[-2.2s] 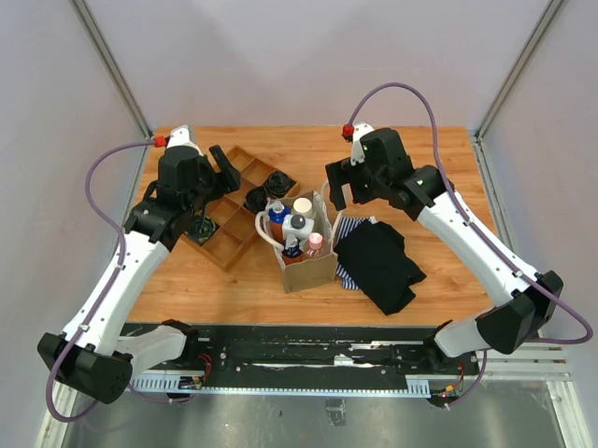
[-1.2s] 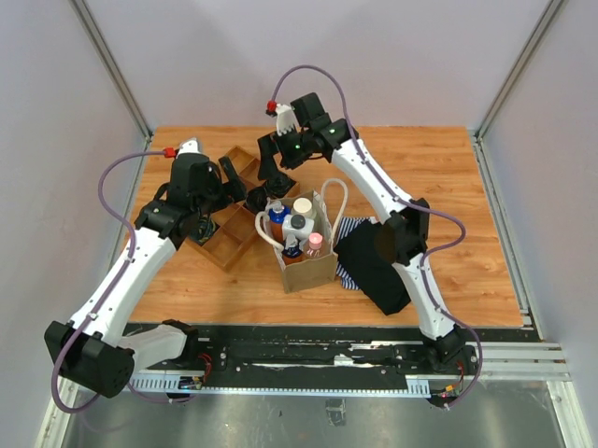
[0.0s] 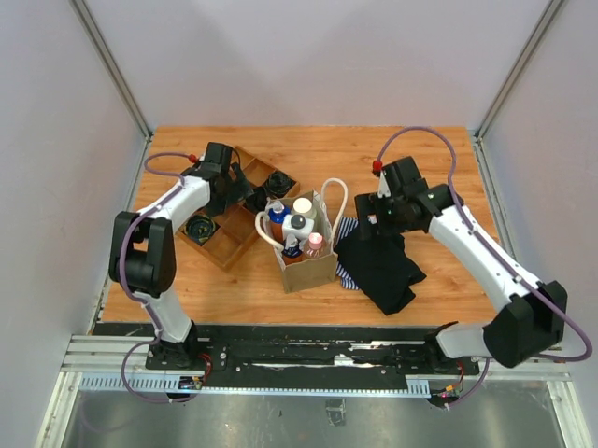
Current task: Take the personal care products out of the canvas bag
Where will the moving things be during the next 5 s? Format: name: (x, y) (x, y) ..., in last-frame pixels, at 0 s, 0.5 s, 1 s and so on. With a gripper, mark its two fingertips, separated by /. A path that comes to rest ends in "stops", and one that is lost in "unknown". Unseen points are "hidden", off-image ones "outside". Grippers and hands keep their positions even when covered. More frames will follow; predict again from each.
wooden divided tray with dark rolled items: (235, 207) (235, 191) (186, 185) (174, 182) stops
black cloth: (379, 264) (379, 264) (379, 264) (381, 261) (408, 218) (449, 176) (454, 175) stops
blue and white striped cloth: (356, 251) (356, 251) (356, 251) (357, 248) (386, 205) (430, 165) stops
clear bottle with pink cap: (315, 250) (315, 250) (315, 250) (315, 250) (315, 250) (315, 250) (315, 250) (317, 251) (316, 248) (332, 212) (372, 194)
robot's left gripper: (221, 213)/(247, 197) (228, 202)/(250, 183) (188, 197)/(199, 171) (186, 180)/(203, 157) (196, 157)/(219, 133) (199, 200)/(225, 180) (206, 203)/(235, 186) (215, 204)/(246, 191) (228, 200)/(259, 190) (280, 179)/(294, 180) (274, 200)/(288, 202)
robot's right gripper: (359, 235)/(391, 230) (353, 267)/(385, 265) (352, 270)/(384, 268) (350, 271)/(382, 270) (381, 205)/(409, 216) (428, 169)/(457, 177) (321, 166)/(351, 157) (301, 247)/(323, 232) (314, 246)/(322, 241) (326, 203)/(336, 197) (384, 158)/(397, 153)

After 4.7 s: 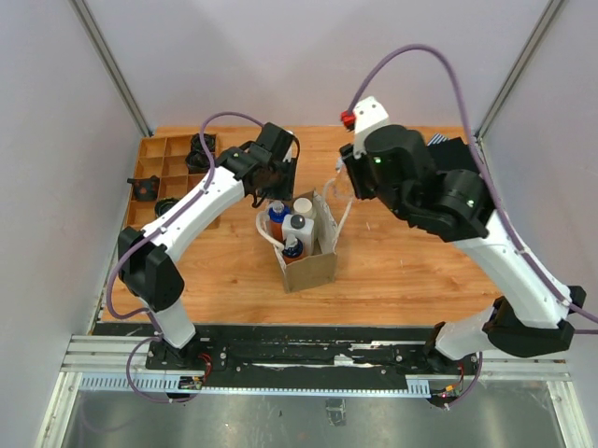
clear bottle with pink cap: (346, 180) (396, 207) (396, 228) (397, 232) stops
orange bottle with blue top: (278, 222) (278, 222) (278, 214) (278, 173) (247, 162) (242, 182) (249, 193) stops
white bottle with dark cap: (298, 233) (298, 233) (298, 233) (298, 233) (298, 233) (298, 233) (298, 235) (313, 221) (356, 151) (395, 149) (385, 177)
robot's left gripper: (277, 196)/(291, 198) (272, 204)/(287, 206) (277, 210)/(285, 212) (274, 174)/(284, 175) (228, 133)/(237, 131) (234, 168)/(243, 166) (238, 178)/(248, 176) (235, 176)/(257, 172) (282, 166)/(298, 166) (299, 203)/(320, 207) (288, 207)/(313, 212)
robot's right gripper: (352, 169)/(364, 163) (396, 174)/(408, 170) (390, 204)/(401, 201) (385, 213)/(413, 210) (325, 202)/(352, 184) (291, 232)/(306, 213) (283, 235)/(296, 218) (297, 232)/(306, 221) (362, 128)/(381, 121) (392, 127)/(409, 125) (382, 154)/(397, 153)

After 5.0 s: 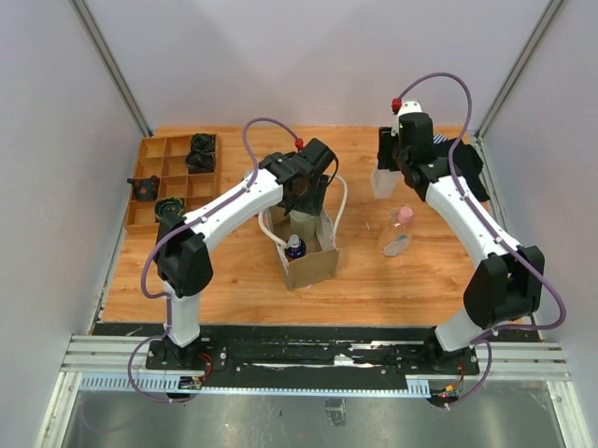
canvas bag with rope handles: (305, 239) (304, 235) (303, 201) (306, 149) (306, 144) stops
orange pump bottle with navy top: (295, 253) (295, 251) (292, 233) hidden hidden hidden hidden hidden hidden hidden hidden
white bottle with dark cap: (385, 177) (379, 187) (365, 183) (364, 176) (364, 175) (364, 175) (364, 175) (364, 175) (364, 175) (365, 175) (369, 172)
pale green bottle with cream cap: (303, 218) (302, 214) (291, 175) (279, 156) (252, 143) (261, 180) (270, 229) (276, 253) stops
robot's left gripper: (288, 207)/(313, 212) (296, 205)/(313, 209) (282, 159)/(301, 162) (260, 133)/(279, 132) (241, 126)/(260, 124) (246, 154)/(265, 152) (255, 208)/(272, 207) (265, 234)/(281, 236) (265, 234)/(282, 236) (267, 236)/(289, 238) (268, 237)/(291, 238)
robot's right gripper: (382, 154)/(397, 153) (377, 167)/(393, 166) (363, 155)/(395, 151) (340, 175)/(369, 165) (326, 190)/(353, 180) (316, 170)/(344, 160) (353, 148)/(380, 141) (351, 154)/(377, 147) (350, 161)/(375, 154) (348, 171)/(371, 164) (350, 160)/(359, 156)

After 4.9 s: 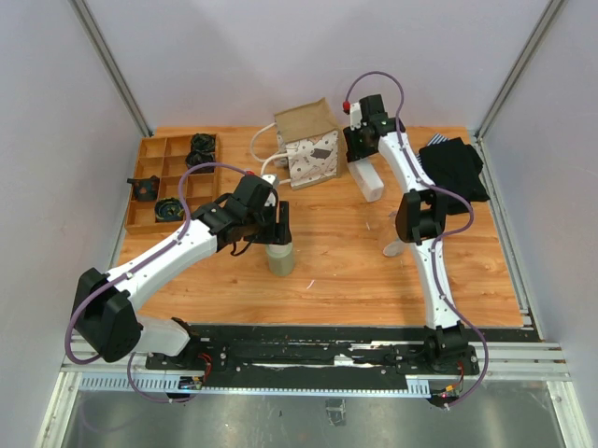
canvas bag with rope handles: (306, 144) (306, 144) (306, 144) (306, 144) (306, 144) (306, 144) (306, 144) (306, 144) (313, 144) (313, 162) (324, 182)
white bottle with dark cap: (365, 175) (379, 165) (390, 148) (386, 160) (386, 166) (388, 172) hidden (391, 175) stops
robot's left gripper: (268, 237)/(291, 238) (268, 237)/(291, 238) (268, 238)/(290, 238) (265, 240)/(288, 240) (265, 240)/(287, 240) (262, 238)/(285, 238) (259, 235)/(283, 235) (241, 215)/(272, 213) (239, 214)/(270, 212) (240, 214)/(271, 212) (237, 212)/(268, 208)
robot's right gripper: (352, 160)/(360, 157) (358, 157)/(369, 153) (389, 129)/(402, 126) (387, 146)/(399, 143) (383, 154)/(395, 150) (381, 164)/(408, 153) (350, 117)/(385, 101) (276, 157)/(297, 132) (292, 142)/(293, 141) (307, 121)/(308, 121) (313, 138)/(314, 138)

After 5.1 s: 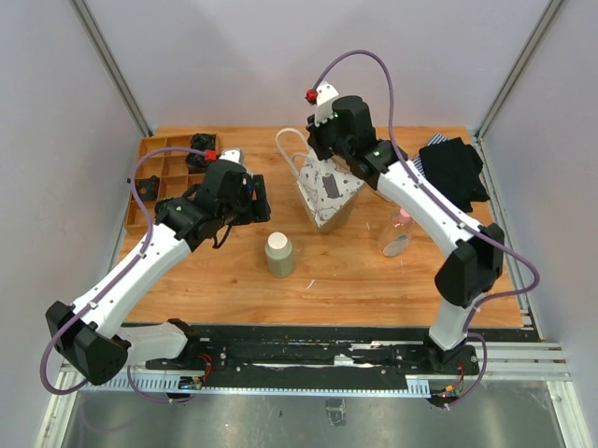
canvas bag with rope handles: (329, 187) (322, 184) (345, 212) (348, 216) (349, 217) (349, 217) (348, 217) (349, 221) stops
orange pump bottle with navy top: hidden (303, 170) (339, 208) (344, 211) (346, 213) (346, 214) hidden (361, 145) (340, 153) (315, 147) (305, 145)
robot's left gripper: (238, 212)/(269, 208) (240, 211)/(270, 208) (252, 211)/(281, 208) (253, 211)/(282, 208) (253, 215)/(281, 212) (253, 215)/(281, 212) (254, 216)/(282, 213) (253, 215)/(282, 212) (256, 198)/(285, 196) (266, 184)/(288, 200) (281, 175)/(300, 192)
robot's right gripper: (309, 140)/(310, 139) (319, 143)/(320, 143) (339, 211)/(365, 197) (336, 174)/(362, 160) (323, 190)/(340, 183) (331, 227)/(355, 219) (337, 236)/(350, 230) (344, 194)/(361, 187) (325, 170)/(340, 165) (300, 146)/(301, 146) (291, 155)/(286, 153)

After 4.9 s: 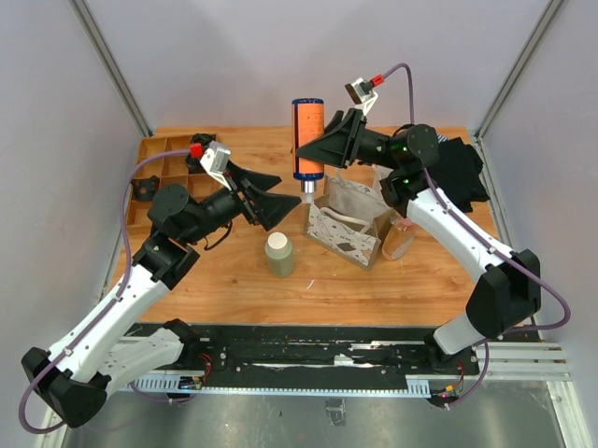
orange pump bottle with navy top: (308, 143) (292, 154) (291, 151) (289, 150) (288, 149) (290, 156) (308, 172) (321, 172) (322, 163) (323, 165) (323, 157)
robot's left gripper: (280, 179)/(299, 196) (297, 179)/(310, 192) (302, 181)/(310, 190) (303, 182)/(310, 190) (301, 180)/(309, 188) (302, 186)/(310, 192) (298, 194)/(307, 197) (303, 190)/(314, 190) (295, 164)/(307, 162) (297, 165)/(309, 163) (283, 150)/(294, 147)
robot's right gripper: (295, 150)/(291, 149) (281, 163)/(277, 162) (279, 161)/(276, 159) (277, 161)/(275, 159) (276, 158)/(274, 155) (274, 160)/(271, 157) (295, 153)/(297, 152) (326, 147)/(341, 143) (336, 193)/(364, 165) (310, 183)/(328, 155) (304, 153)/(316, 139)

